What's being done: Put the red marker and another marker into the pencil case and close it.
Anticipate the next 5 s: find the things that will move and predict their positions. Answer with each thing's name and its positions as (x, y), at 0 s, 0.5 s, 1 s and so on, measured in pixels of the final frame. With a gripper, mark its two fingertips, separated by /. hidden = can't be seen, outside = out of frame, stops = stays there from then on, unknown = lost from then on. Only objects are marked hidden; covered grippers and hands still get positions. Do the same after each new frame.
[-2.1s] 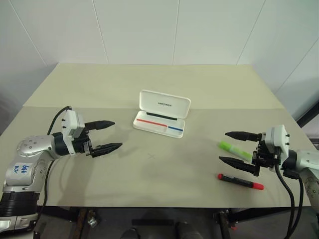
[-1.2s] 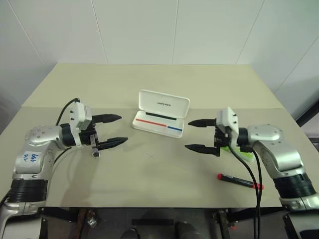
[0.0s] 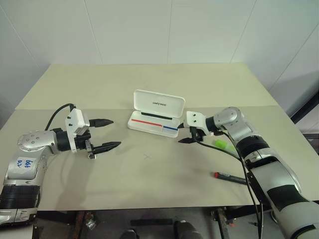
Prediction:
white pencil case: (156, 114) (156, 114) (154, 114) (151, 115) (152, 119) (161, 129) (168, 141) (167, 147) stops
left gripper: (114, 122)/(121, 142) (114, 122)/(122, 142) (114, 121)/(122, 142) (114, 120)/(123, 141) (116, 119)/(124, 140) (121, 120)/(128, 140) (126, 122)/(132, 142) stops
right gripper: (177, 127)/(178, 141) (172, 127)/(172, 142) (167, 132)/(169, 143) (166, 133)/(167, 138) (171, 136)/(171, 141) (181, 149)/(181, 154) (189, 163)/(189, 168) (189, 164)/(190, 171) (187, 157)/(191, 174) (186, 157)/(189, 176) (187, 154)/(190, 172)

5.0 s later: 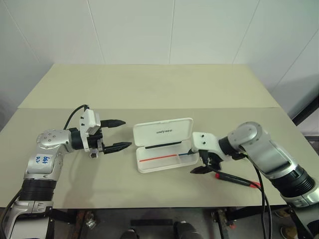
red and black marker: (238, 180) (240, 182) (241, 182) (239, 178) (234, 169) (214, 145) (184, 142) (171, 145) (168, 148) stops
green highlighter: hidden (236, 151) (236, 151) (234, 150) (229, 147) (233, 149) stops
left gripper: (126, 122)/(132, 143) (128, 126)/(132, 148) (136, 131)/(137, 156) (141, 130)/(141, 157) (141, 129)/(140, 155) (131, 129)/(132, 153) (123, 129)/(126, 153) (119, 130)/(123, 153) (118, 129)/(123, 153) (122, 128)/(126, 152) (129, 127)/(132, 152)
right gripper: (187, 154)/(190, 172) (223, 147)/(222, 169) (244, 166)/(241, 187) (242, 168)/(238, 185) (235, 167)/(233, 173) (213, 142)/(213, 148) (183, 139)/(185, 145) (171, 141)/(173, 148) (169, 137)/(172, 152) (182, 130)/(184, 151) (210, 131)/(207, 150)

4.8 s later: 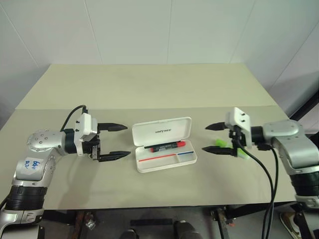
green highlighter: (232, 149) (232, 149) (231, 149) (227, 147) (216, 138) (187, 148) (165, 156) (158, 162) (157, 162) (158, 160) (160, 161)
left gripper: (128, 128)/(131, 152) (131, 125)/(133, 150) (134, 123)/(135, 148) (135, 122)/(135, 147) (133, 123)/(134, 148) (123, 130)/(126, 154) (117, 135)/(121, 158) stops
right gripper: (205, 128)/(202, 148) (218, 136)/(214, 152) (231, 143)/(225, 155) (234, 146)/(228, 153) (221, 137)/(217, 145) (193, 143)/(193, 153) (171, 150)/(172, 160) (162, 155)/(164, 165) (161, 156)/(163, 166) (162, 154)/(164, 164) (161, 149)/(165, 166)

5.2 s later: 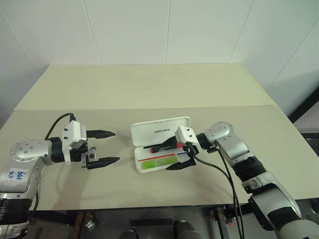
small grey eraser: (92, 153) (93, 153) (93, 153) (94, 152) (95, 152) (95, 150) (109, 151) (127, 152) (148, 153) (165, 153) (182, 152)
left gripper: (116, 134)/(120, 158) (106, 137)/(116, 156) (94, 142)/(110, 154) (85, 146)/(105, 152) (84, 146)/(105, 151) (93, 148)/(98, 149) (108, 148)/(112, 151) (126, 149)/(129, 154) (147, 149)/(149, 156) (165, 149)/(166, 154) (182, 148)/(183, 153)
right gripper: (159, 146)/(165, 169) (171, 137)/(174, 160) (187, 128)/(186, 151) (200, 120)/(197, 144) (202, 118)/(198, 142) (200, 113)/(196, 137) (204, 118)/(200, 142) (209, 124)/(205, 148) (216, 131)/(211, 154) (220, 133)/(213, 156) (223, 134)/(214, 158)

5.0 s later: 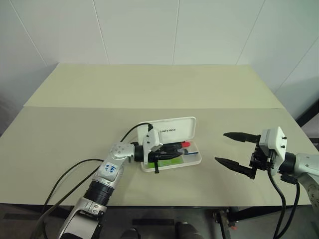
white pencil case: (168, 144) (170, 144) (171, 144) (171, 144) (171, 144) (170, 144) (169, 144) (168, 145) (169, 148) (170, 155) (170, 155)
small grey eraser: (182, 152) (193, 152) (194, 155) (192, 159) (191, 159) (191, 159) (190, 159) (189, 159) (189, 159) (189, 159) hidden
left gripper: (182, 148)/(183, 153) (191, 149)/(193, 154) (191, 152)/(193, 157) (191, 142)/(197, 165) (169, 133)/(175, 155) (142, 122)/(147, 139) (125, 114)/(127, 117) (134, 119)/(135, 121) (143, 128)/(144, 129) (150, 144)/(151, 146) (158, 154)/(158, 156)
right gripper: (223, 134)/(214, 158) (224, 134)/(215, 158) (225, 133)/(215, 156) (225, 131)/(214, 154) (222, 130)/(213, 153) (219, 129)/(211, 153) (216, 128)/(208, 151) (216, 127)/(208, 151) (216, 127)/(208, 150) (216, 127)/(207, 149) (216, 130)/(207, 152)

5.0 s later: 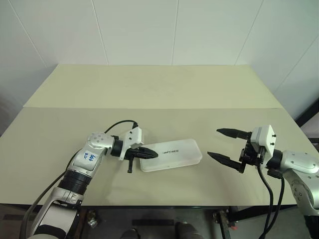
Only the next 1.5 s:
left gripper: (158, 154)/(158, 156) (165, 155)/(165, 156) (149, 145)/(152, 154) (128, 133)/(136, 150)

